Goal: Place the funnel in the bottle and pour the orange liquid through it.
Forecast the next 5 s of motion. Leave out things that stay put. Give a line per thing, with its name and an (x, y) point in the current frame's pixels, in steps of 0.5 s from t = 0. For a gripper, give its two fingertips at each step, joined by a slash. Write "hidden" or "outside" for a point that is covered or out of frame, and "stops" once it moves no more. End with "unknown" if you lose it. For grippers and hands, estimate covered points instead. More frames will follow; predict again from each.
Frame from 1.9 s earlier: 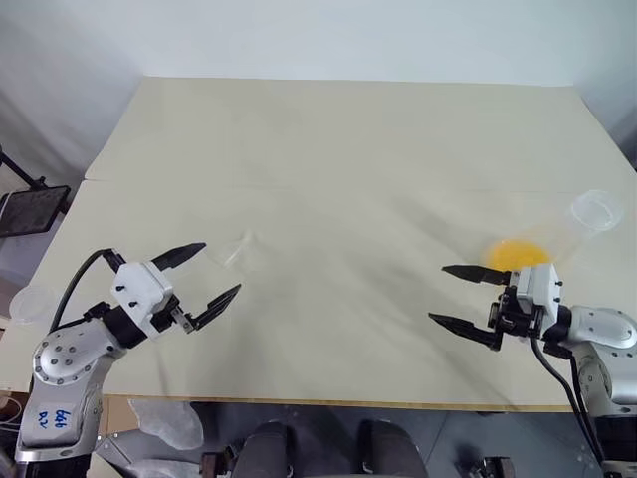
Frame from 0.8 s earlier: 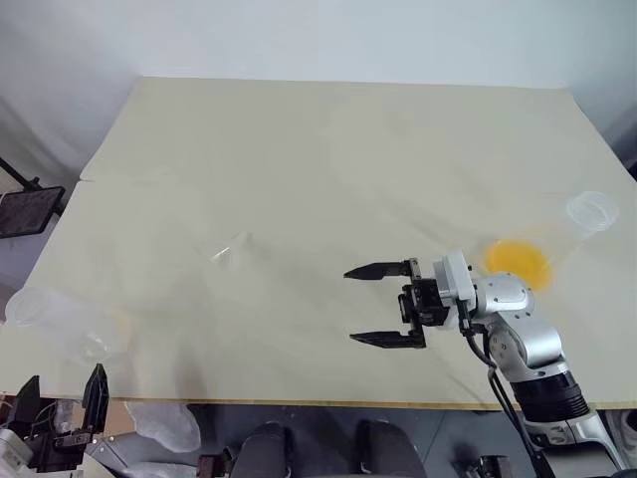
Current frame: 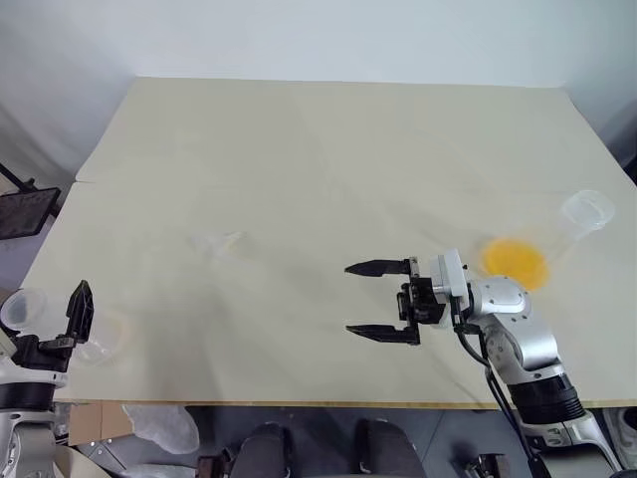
frosted plastic conical bottle: (75, 325) (77, 319) (282, 234) (339, 242) (354, 245) stops
small clear funnel: (230, 250) (230, 250) (230, 250) (230, 250) (230, 250) (230, 250) (230, 250) (230, 250) (230, 250) (234, 234) (247, 175)
left gripper: (15, 297)/(85, 280) (22, 287)/(79, 273) (296, 186)/(313, 213) (353, 200)/(369, 240) (351, 201)/(366, 249) (249, 179)/(273, 224) (165, 258)/(206, 284) (174, 276)/(211, 293) (215, 257)/(239, 267) (239, 234)/(247, 238) (246, 181)/(250, 186)
right gripper: (344, 270)/(345, 327) (349, 250)/(341, 305) (457, 242)/(425, 283) (485, 266)/(445, 303) (478, 262)/(438, 299) (437, 241)/(406, 287) (392, 247)/(377, 299) (378, 252)/(369, 306) (388, 254)/(375, 306) (402, 253)/(384, 304) (441, 246)/(411, 290)

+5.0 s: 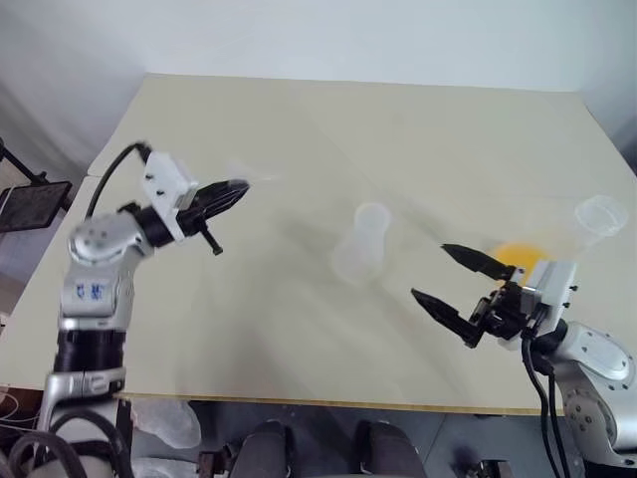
small clear funnel: (247, 175) (341, 173) (361, 200) (361, 206) stops
large clear conical flask: (547, 242) (547, 242) (547, 242) (547, 242) (547, 242) (547, 242) (547, 242) (547, 242) (547, 242) (519, 223) (491, 203)
left gripper: (246, 181)/(250, 186) (338, 181)/(338, 187) (353, 206)/(352, 212) (342, 176)/(342, 222) (273, 209)/(291, 247) (300, 236)/(318, 278) (309, 241)/(328, 288) (307, 242)/(329, 289) (306, 241)/(329, 289) (304, 235)/(328, 283) (302, 229)/(327, 278)
right gripper: (441, 246)/(411, 290) (487, 259)/(445, 290) (476, 261)/(433, 290) (477, 253)/(433, 283) (552, 264)/(500, 284) (624, 295)/(595, 306) (627, 265)/(589, 273) (609, 234)/(561, 238) (591, 206)/(540, 206) (553, 182)/(505, 188) (516, 158)/(470, 169)

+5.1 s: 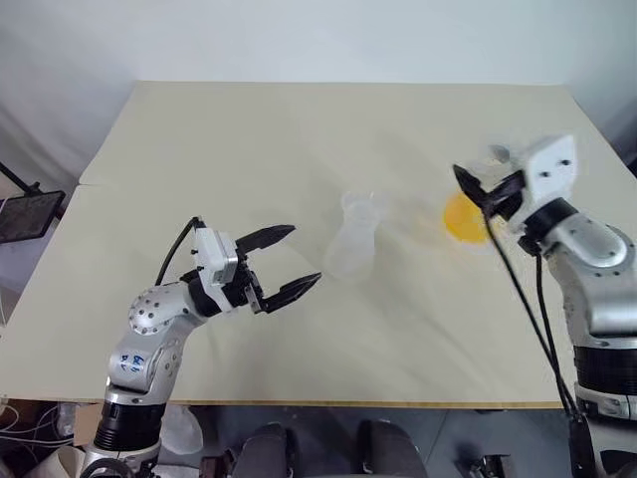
large clear conical flask: (481, 193) (457, 156) (450, 135) (444, 131) (442, 131) (441, 136) (429, 137) (432, 128) (430, 122) (425, 121) (431, 116)
right gripper: (494, 147)/(453, 165) (433, 118)/(407, 155) (405, 111)/(389, 153) (395, 116)/(383, 158) (390, 122)/(383, 166) (388, 132)/(382, 172) (376, 137)/(372, 176) (375, 130)/(373, 169) (370, 126)/(370, 166) (364, 129)/(365, 169) (370, 126)/(371, 166)

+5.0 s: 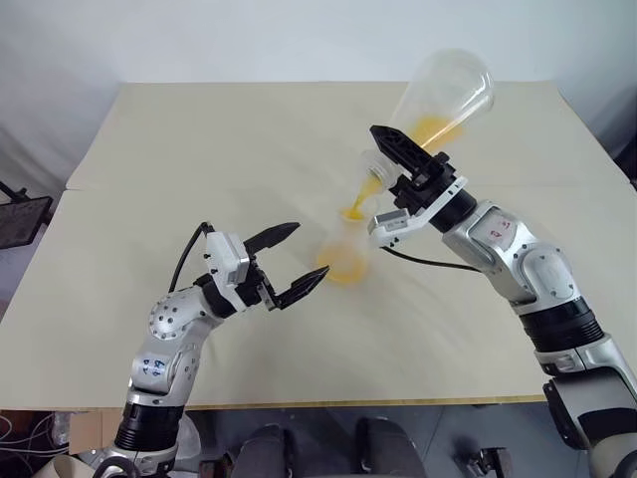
large clear conical flask: (431, 116) (433, 111) (434, 109) (435, 108) (437, 106) (437, 109) (432, 119) (445, 132) (481, 191) (509, 240) (515, 242)
left gripper: (301, 224)/(329, 266) (287, 228)/(317, 271) (286, 229)/(316, 274) (288, 230)/(317, 273) (291, 230)/(321, 273) (293, 229)/(323, 272) (293, 228)/(323, 271) (293, 228)/(322, 272) (294, 230)/(323, 275) stops
right gripper: (370, 126)/(371, 166) (370, 122)/(373, 162) (371, 122)/(374, 162) (372, 122)/(375, 162) (373, 122)/(376, 162) (375, 121)/(375, 162) (379, 119)/(373, 162) (408, 105)/(392, 151) (487, 156)/(453, 177) (563, 197)/(493, 205) (569, 174)/(527, 178)

